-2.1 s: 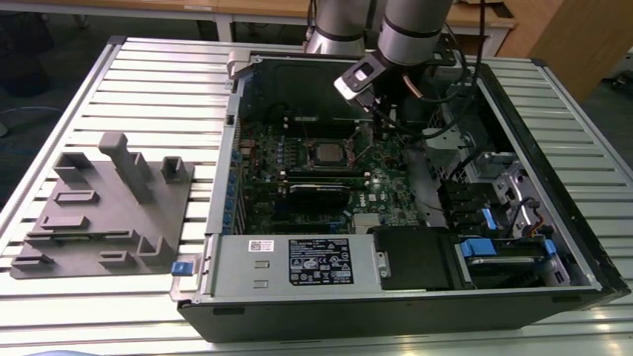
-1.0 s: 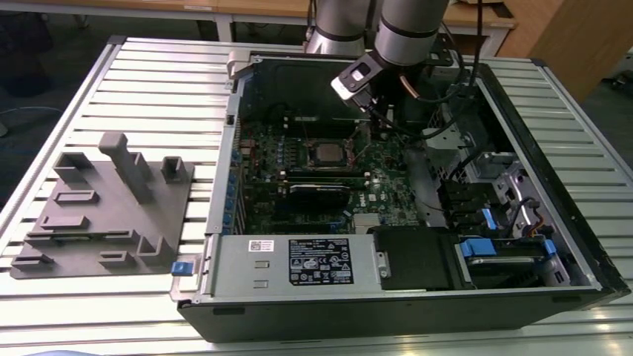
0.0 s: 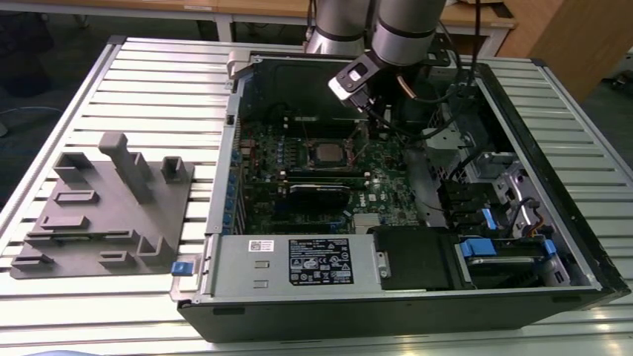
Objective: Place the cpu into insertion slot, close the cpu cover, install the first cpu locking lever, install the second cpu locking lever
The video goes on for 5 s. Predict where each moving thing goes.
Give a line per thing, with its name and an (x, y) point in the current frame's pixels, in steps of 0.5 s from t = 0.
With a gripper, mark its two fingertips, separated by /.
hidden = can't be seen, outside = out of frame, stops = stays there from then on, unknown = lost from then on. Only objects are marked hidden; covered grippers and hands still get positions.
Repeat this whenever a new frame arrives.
metal cpu locking lever: (360, 150) (359, 150) (359, 150) (358, 150) (357, 150) (355, 149) (354, 149) (352, 149) (350, 149) stops
gripper: (372, 139)/(372, 138) (371, 139)/(371, 138) (370, 139)/(370, 138) (369, 139)/(369, 139) (368, 139)/(368, 139) (366, 139)/(366, 139) (365, 139)/(365, 139) (363, 139)/(363, 139) (358, 139)/(358, 139) stops

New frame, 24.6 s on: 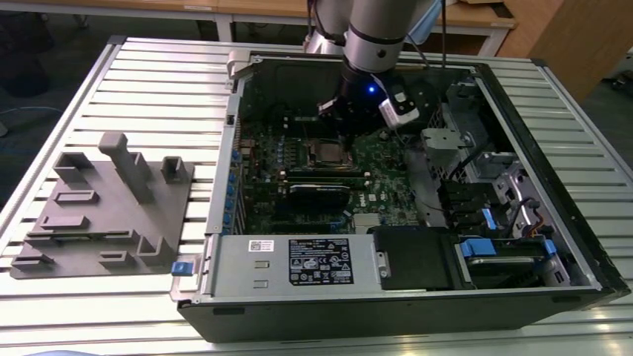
gripper: (347, 148)/(347, 148) (348, 149)/(348, 149) (348, 149)/(348, 149) (348, 150)/(348, 150) (348, 150)/(348, 150) (347, 150)/(347, 150) (343, 150)/(343, 150) (337, 151)/(337, 151) stops

